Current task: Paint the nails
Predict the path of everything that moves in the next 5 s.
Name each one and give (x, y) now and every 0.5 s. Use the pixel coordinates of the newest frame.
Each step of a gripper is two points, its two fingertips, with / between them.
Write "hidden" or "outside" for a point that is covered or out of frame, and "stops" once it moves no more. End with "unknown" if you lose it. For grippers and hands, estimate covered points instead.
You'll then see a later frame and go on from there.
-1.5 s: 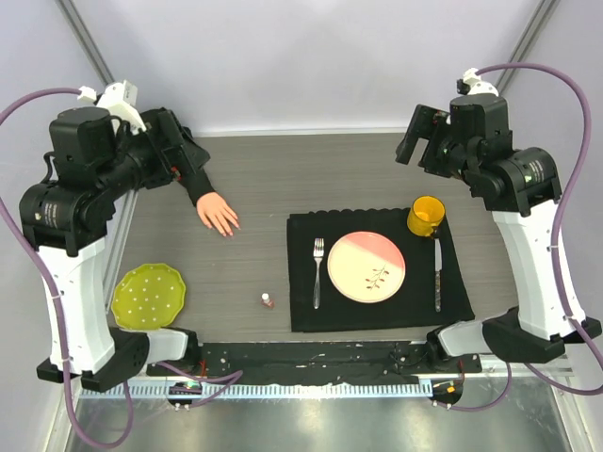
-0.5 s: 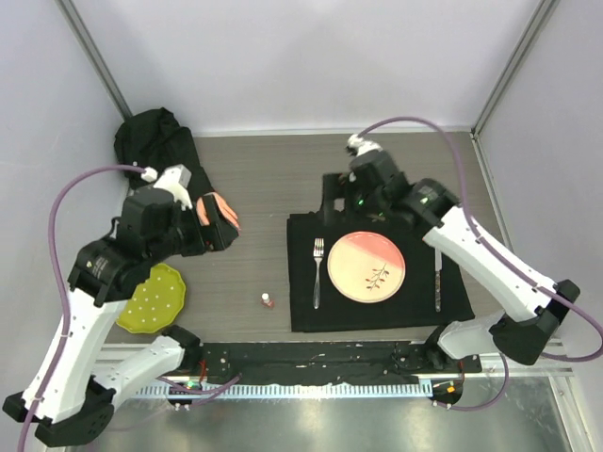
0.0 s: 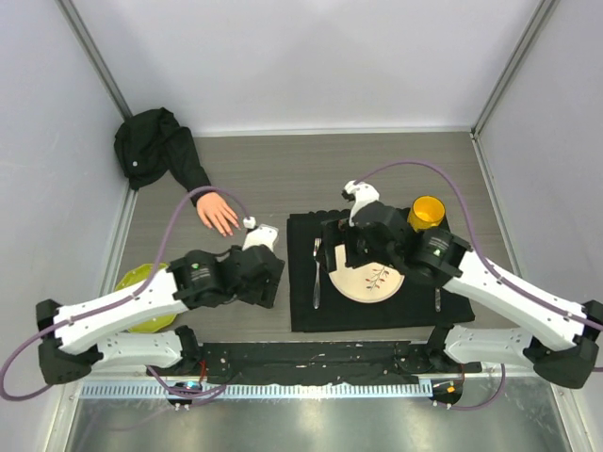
pink nail polish bottle: hidden hidden hidden hidden hidden hidden (262, 261) (267, 276) (271, 279) (272, 278) (275, 283)
white cap with polish brush: hidden hidden hidden hidden hidden hidden (253, 258) (260, 270) (264, 273) (264, 274) (269, 278)
robot's left gripper: (247, 283)/(273, 291) (262, 294)/(278, 300) (264, 294)/(279, 299) (260, 291)/(273, 295) (263, 293)/(274, 297) (263, 292)/(268, 294) (251, 251)/(257, 251) (258, 265)/(263, 264) (261, 268)/(266, 266) (262, 269)/(267, 267) (271, 265)/(275, 267)
robot's right gripper: (318, 257)/(351, 246) (337, 253)/(371, 244) (346, 262)/(379, 254) (344, 264)/(377, 256) (344, 267)/(378, 259) (344, 270)/(378, 261) (306, 297)/(325, 269) (275, 296)/(287, 263) (266, 292)/(274, 267) (265, 283)/(267, 277) (269, 286)/(270, 279)

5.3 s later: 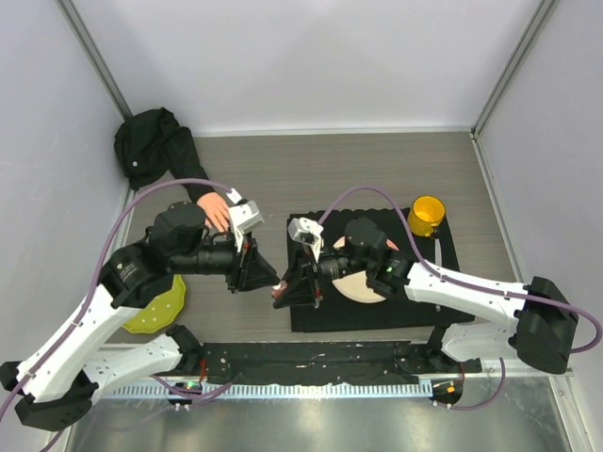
pink nail polish bottle: (280, 291) (284, 278) (288, 267) (289, 256) (285, 248) (279, 223) (295, 237) (310, 247) (307, 232) (297, 210) (292, 210)
white cap with polish brush: (276, 284) (278, 270) (282, 258) (283, 245) (281, 234) hidden (297, 235) (301, 237) (300, 219) hidden hidden
robot's left gripper: (279, 275)/(281, 279) (262, 238)/(279, 264) (288, 238)/(293, 264) (295, 250)/(295, 259) (281, 212)/(284, 213) (259, 206)/(278, 204) (262, 217)/(278, 233) (312, 230)/(319, 247) (313, 233)/(313, 235) (289, 180)/(292, 180) (262, 188)/(296, 189)
robot's right gripper: (273, 303)/(272, 296) (278, 286)/(278, 278) (277, 284)/(275, 276) (278, 278)/(276, 269) (266, 235)/(272, 228) (268, 224)/(276, 218) (289, 238)/(291, 230) (299, 262)/(296, 253) (300, 262)/(298, 253) (282, 201)/(290, 196) (286, 205)/(292, 198)

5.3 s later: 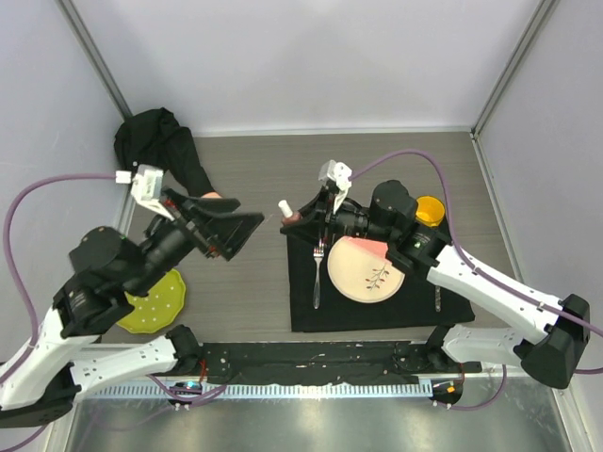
pink nail polish bottle: (291, 218) (300, 246) (299, 236) (290, 209) hidden (301, 230) (303, 236) (291, 213) (306, 201) (307, 215) (307, 227)
white cap with polish brush: (285, 208) (294, 234) (293, 223) (285, 195) (295, 199) (293, 219) (297, 223) (285, 199) (298, 186) (299, 202) (300, 216)
robot's left gripper: (243, 200)/(266, 212) (285, 221)/(296, 241) (304, 231)/(305, 233) (291, 195)/(295, 196) (285, 200)/(308, 205) (276, 210)/(289, 222) (296, 215)/(306, 226) (293, 198)/(294, 199) (301, 185)/(304, 185) (274, 193)/(302, 196) (278, 204)/(297, 220)
robot's right gripper: (282, 227)/(285, 220) (289, 260)/(285, 252) (290, 256)/(286, 249) (277, 216)/(284, 210) (296, 214)/(302, 207) (289, 244)/(289, 236) (293, 250)/(290, 242) (277, 222)/(282, 216) (297, 204)/(306, 199) (303, 213)/(308, 206) (295, 242)/(295, 233)

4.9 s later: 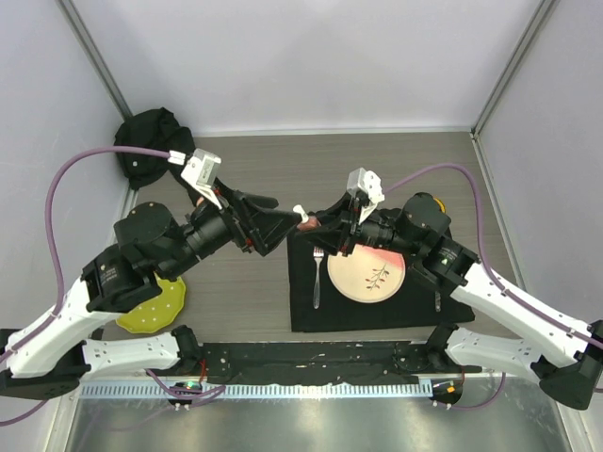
pink nail polish bottle: (308, 223) (305, 234) (296, 213) (307, 205) (306, 213) (305, 220) (304, 226) (303, 222) (307, 203) (307, 211) (307, 231)
white cap with polish brush: (301, 213) (298, 222) (288, 198) hidden (298, 203) (300, 207) (297, 213) (298, 212) (302, 194) (301, 199) (298, 221)
robot's left gripper: (277, 200)/(300, 213) (290, 211)/(304, 226) (300, 201)/(302, 202) (302, 185)/(306, 185) (282, 190)/(306, 193) (274, 205)/(291, 217) (299, 209)/(315, 223) (305, 204)/(307, 206) (299, 175)/(302, 175) (291, 185)/(311, 186) (258, 196)/(279, 208)
robot's right gripper: (297, 232)/(300, 224) (295, 245)/(293, 237) (283, 226)/(285, 218) (295, 205)/(304, 199) (291, 220)/(298, 212) (296, 226)/(297, 219) (293, 240)/(291, 232) (292, 237)/(291, 229) (290, 203)/(298, 198) (295, 212)/(303, 205) (296, 237)/(299, 228)

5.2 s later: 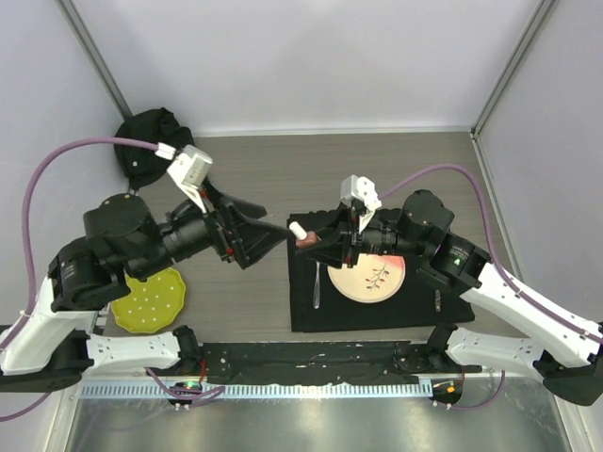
pink nail polish bottle: (307, 240) (308, 250) (307, 248) (307, 244) (306, 236) (308, 229) (322, 228) (341, 229) (343, 217) (342, 202) (342, 195)
white cap with polish brush: (298, 231) hidden (296, 237) hidden hidden (293, 192) (273, 193) (243, 192) (231, 211) (231, 213) (232, 217)
robot's left gripper: (270, 211)/(293, 230) (291, 226)/(311, 244) (292, 229)/(308, 243) (300, 235)/(307, 241) (298, 214)/(303, 215) (297, 187)/(301, 185) (270, 182)/(275, 180) (229, 193)/(233, 191) (225, 208)/(228, 206) (225, 212)/(229, 210) (232, 219)/(235, 217)
robot's right gripper: (298, 250)/(299, 240) (297, 260)/(297, 251) (298, 260)/(298, 250) (298, 259)/(298, 249) (293, 235)/(298, 227) (298, 227)/(305, 219) (311, 232)/(318, 224) (333, 228)/(340, 222) (332, 218)/(339, 214) (335, 201)/(342, 197) (334, 198)/(341, 195)

